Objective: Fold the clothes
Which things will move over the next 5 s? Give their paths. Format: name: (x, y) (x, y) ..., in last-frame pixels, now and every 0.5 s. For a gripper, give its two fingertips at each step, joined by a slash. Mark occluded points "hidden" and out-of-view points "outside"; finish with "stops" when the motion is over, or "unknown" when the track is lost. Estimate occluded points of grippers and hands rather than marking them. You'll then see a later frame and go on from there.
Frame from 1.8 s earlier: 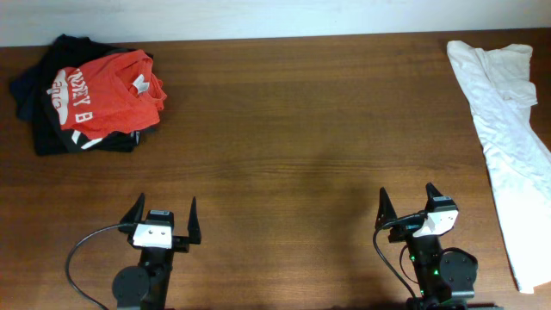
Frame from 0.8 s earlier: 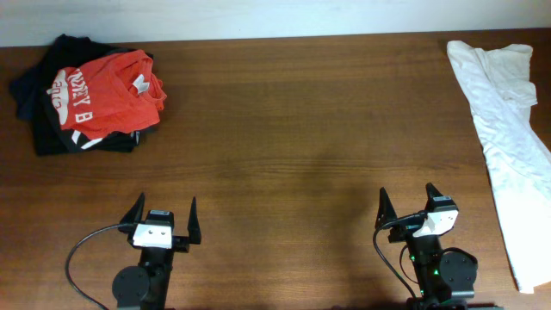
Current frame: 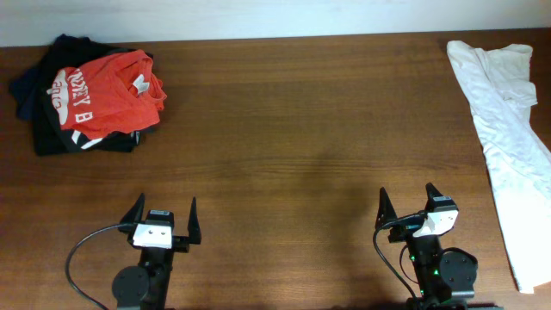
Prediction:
white t-shirt: (515, 155) (515, 155) (515, 155) (515, 155) (515, 155) (515, 153) (429, 132) (310, 154) (300, 161) (300, 161) (310, 155)
robot's right gripper: (383, 189)/(426, 184) (349, 220)/(370, 193) (388, 97)/(432, 97) (486, 77)/(532, 83) (484, 98)/(521, 105) (473, 108)/(495, 112) (375, 90)/(376, 90) (240, 178)/(241, 178) (273, 138)/(306, 131) (361, 104)/(392, 106) (359, 114)/(379, 114)

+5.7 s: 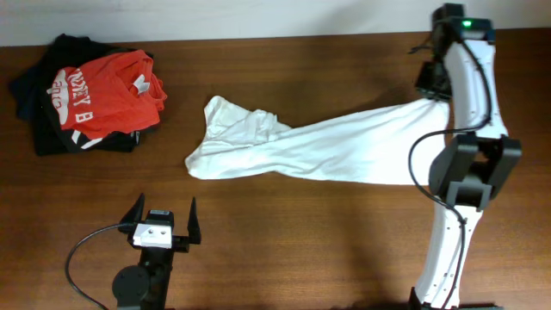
white t-shirt: (327, 146) (327, 146) (327, 146) (327, 146) (327, 146) (327, 146) (327, 146) (327, 146) (312, 148) (289, 153) (284, 158)
robot's left gripper: (145, 194)/(193, 198) (145, 194)/(193, 198) (161, 188)/(208, 201) (178, 130)/(220, 151) (211, 101)/(246, 107) (206, 119)/(241, 123) (210, 123)/(232, 125) (219, 123)/(222, 123) (205, 105)/(205, 105) (175, 144)/(177, 144) (171, 155)/(197, 152)
robot's right gripper: (438, 100)/(441, 101) (410, 100)/(446, 118) (401, 111)/(429, 128) (386, 106)/(420, 124) (386, 106)/(422, 124) (386, 107)/(422, 124) (381, 107)/(418, 122) (382, 107)/(420, 122) (394, 90)/(433, 106) (377, 122)/(419, 136) (369, 102)/(408, 113)

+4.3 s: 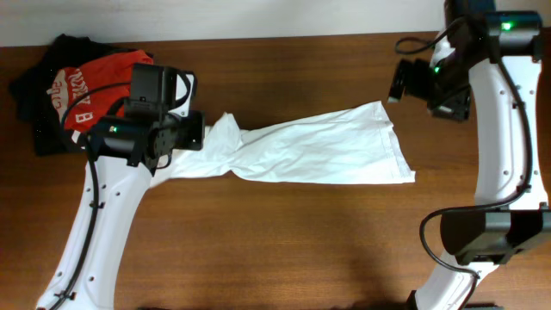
white t-shirt: (291, 151) (286, 156) (284, 158) (284, 158) (284, 158) (282, 158) (281, 158) (281, 158) (282, 160) (282, 161) (274, 172)
robot's left gripper: (190, 127)/(190, 127) (153, 148)/(173, 145) (192, 157)/(217, 162) (186, 161)/(203, 167) (199, 164)/(201, 164) (195, 160)/(214, 170) (197, 163)/(209, 169) (199, 160)/(205, 162) (200, 148)/(200, 148) (168, 173)/(168, 173) (192, 232)/(192, 232)
robot's right gripper: (388, 101)/(430, 116) (369, 110)/(409, 122) (369, 105)/(408, 115) (368, 109)/(407, 119) (368, 108)/(407, 118) (368, 108)/(407, 118) (368, 108)/(407, 119) (368, 109)/(407, 119) (366, 107)/(404, 117) (361, 117)/(398, 129) (339, 108)/(377, 115)

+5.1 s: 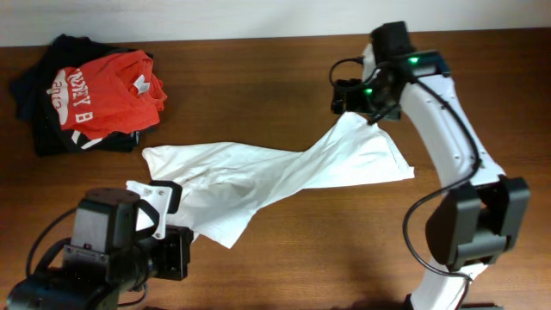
white t-shirt: (272, 175) (270, 178) (270, 178) (271, 177) (275, 173) (283, 165) (254, 205) (297, 201) (301, 77) (304, 111) (307, 144)
robot's left gripper: (193, 235)/(193, 235) (200, 239)/(200, 239) (201, 236)/(201, 236) (200, 236)/(200, 236) (197, 225)/(197, 225) (191, 214)/(191, 214) (114, 198)/(114, 198) (84, 169)/(84, 169) outside (163, 56)/(163, 56) (147, 124)/(147, 124)
robot's right gripper: (333, 106)/(371, 110) (330, 106)/(355, 109) (336, 110)/(355, 113) (347, 111)/(348, 112) (371, 94)/(371, 94) (380, 91)/(380, 91) (451, 82)/(451, 82) (484, 80)/(485, 80) outside (516, 74)/(516, 75) (514, 104)/(514, 104)

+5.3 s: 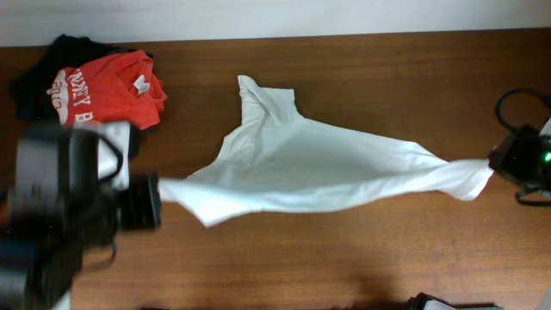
white t-shirt: (308, 164) (307, 179) (314, 181) (320, 182) stops
robot's left gripper: (157, 183)/(157, 183) (170, 232)/(170, 232) (183, 203)/(183, 203) (177, 181)/(177, 181) (187, 173)/(187, 173) (189, 164)/(189, 164) (194, 158)/(194, 158) (186, 178)/(214, 172) (219, 215)/(219, 215) (215, 220)/(215, 220) (203, 218)/(203, 218)
robot's right gripper: (491, 154)/(491, 154) (472, 193)/(472, 193) (495, 224)/(496, 224) (471, 223)/(471, 223) (487, 228)/(488, 230) (474, 231)/(476, 233) (471, 223)/(474, 227) (446, 202)/(478, 239) (433, 206)/(464, 242) stops

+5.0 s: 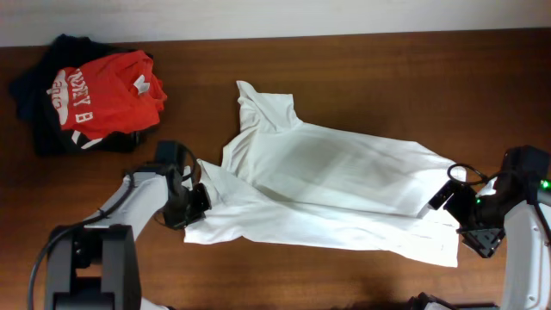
white t-shirt: (319, 186) (291, 189) (272, 193) (272, 193) (270, 193) (262, 192) (257, 191) (257, 191) (267, 193) (279, 196) (279, 196)
robot's left gripper: (203, 218)/(203, 218) (127, 227)/(127, 227) (186, 153)/(186, 153) (179, 167)/(179, 167) (170, 170)/(170, 170) (138, 174)/(138, 174) (165, 159)/(187, 152) (161, 162)/(193, 152) (159, 163)/(196, 151) (184, 136)/(222, 129) (200, 87)/(228, 88)
robot's right gripper: (430, 206)/(463, 240) (426, 200)/(460, 232) (406, 202)/(415, 208) (404, 203)/(412, 208) (408, 201)/(414, 204) (413, 199)/(415, 200) (392, 204)/(395, 205) (389, 221)/(389, 221) (402, 225)/(402, 225) (424, 207)/(440, 225) (390, 200)/(422, 223)

